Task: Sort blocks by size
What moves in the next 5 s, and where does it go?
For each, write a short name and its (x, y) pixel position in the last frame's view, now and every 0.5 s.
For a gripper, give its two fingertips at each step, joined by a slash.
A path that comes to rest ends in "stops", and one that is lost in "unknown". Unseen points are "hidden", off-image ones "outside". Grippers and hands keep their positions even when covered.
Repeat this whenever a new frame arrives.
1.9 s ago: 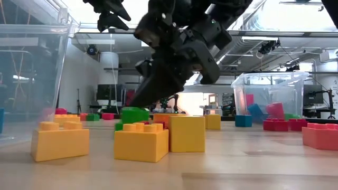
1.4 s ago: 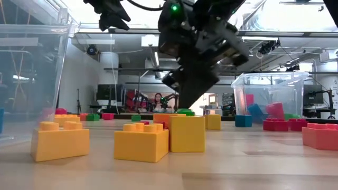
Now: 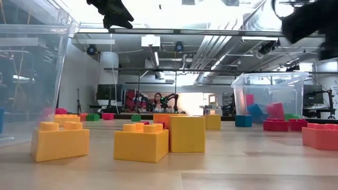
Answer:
large green block: hidden hidden hidden hidden hidden (297, 65) (265, 66) (261, 89) (262, 111) stops
robot's left gripper: (131, 23)/(132, 17) (131, 23)/(132, 16) (131, 23)/(132, 16) (131, 23)/(132, 16) (131, 23)/(132, 16) (131, 23)/(132, 16) (127, 26)/(128, 18) (93, 35)/(96, 28) (46, 73)/(56, 72) (51, 104)/(65, 102) (41, 120)/(55, 119)
robot's right gripper: outside outside outside outside outside (256, 51)/(259, 51) (248, 64)/(254, 64) (245, 70)/(261, 71) (234, 66)/(250, 70) stops

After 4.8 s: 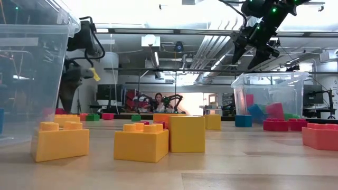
large red block: (55, 116) hidden (123, 59) (162, 6) hidden hidden hidden hidden (259, 71) (258, 93) (262, 107)
small yellow studded block: (67, 121) (67, 121) (84, 121) stops
robot's left gripper: (52, 113)/(66, 110) (44, 121)/(54, 121) (146, 44)/(149, 39) outside outside outside outside outside (147, 9)/outside (144, 12)/outside outside
robot's right gripper: (233, 64)/(248, 69) (232, 64)/(247, 69) (202, 9)/(206, 31) outside/(187, 17) outside/(183, 2) outside outside (190, 2)/(192, 9) (249, 69)/(254, 70) (249, 71)/(259, 73) (215, 16)/(218, 30)

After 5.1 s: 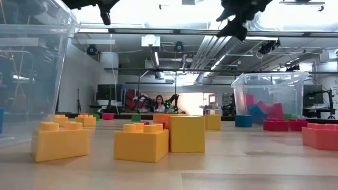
wide blue block: (2, 121) (2, 121) (2, 121) (2, 121) (2, 121) (2, 121) (2, 121) (5, 107) (8, 107) (10, 118) (11, 120)
robot's left gripper: outside outside (126, 8)/outside (125, 10)/outside outside outside outside outside outside outside outside
robot's right gripper: (216, 23)/(217, 37) (219, 94)/(212, 96) (217, 125)/(209, 123) (214, 129)/(207, 126) (224, 120)/(216, 118) (222, 119)/(219, 119) (215, 115)/(213, 118) (204, 110)/(205, 115) (202, 108)/(203, 114) (201, 108)/(202, 114) (198, 107)/(199, 112)

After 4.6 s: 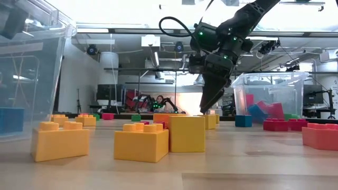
large blue block: hidden hidden hidden hidden hidden hidden hidden (193, 4) (233, 33) (266, 79) (280, 103)
wide blue block: (11, 120) (11, 120) (11, 120) (9, 120) (3, 117) (7, 119) (11, 121) stops
robot's left gripper: outside outside outside outside outside outside outside outside (235, 21)/(239, 16) (239, 34)/(250, 23) outside
robot's right gripper: (201, 108)/(202, 114) (198, 106)/(198, 112) (198, 107)/(197, 112) (197, 106)/(197, 111) (197, 106)/(197, 111) (180, 79)/(181, 88) outside/(181, 13) outside outside outside outside

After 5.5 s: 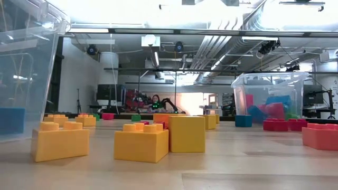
large green block: hidden hidden hidden hidden hidden hidden hidden hidden hidden (253, 82) (254, 90)
robot's left gripper: outside outside outside outside outside outside outside outside (238, 34)/(238, 32) (249, 39)/(253, 31) (207, 13)/outside

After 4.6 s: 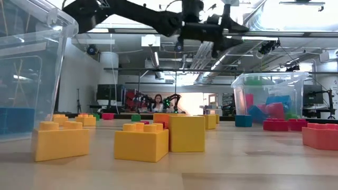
clear plastic bin: (31, 71) (31, 71) (31, 71) (29, 71) (36, 67) (41, 69) (42, 73) (43, 73) (43, 73) stops
large green block: (253, 82) (255, 93) (256, 103) (257, 108) stops
wide blue block: (17, 121) (17, 121) (17, 121) (14, 121) (9, 119) (27, 120) (40, 121) (41, 121) (36, 121) (26, 121) (22, 121)
robot's left gripper: (243, 35)/(248, 25) outside outside outside outside/(1, 80) (6, 87)/(25, 78) (35, 58)/(33, 34) (32, 80)/(32, 79) (31, 107)/(31, 107) outside outside

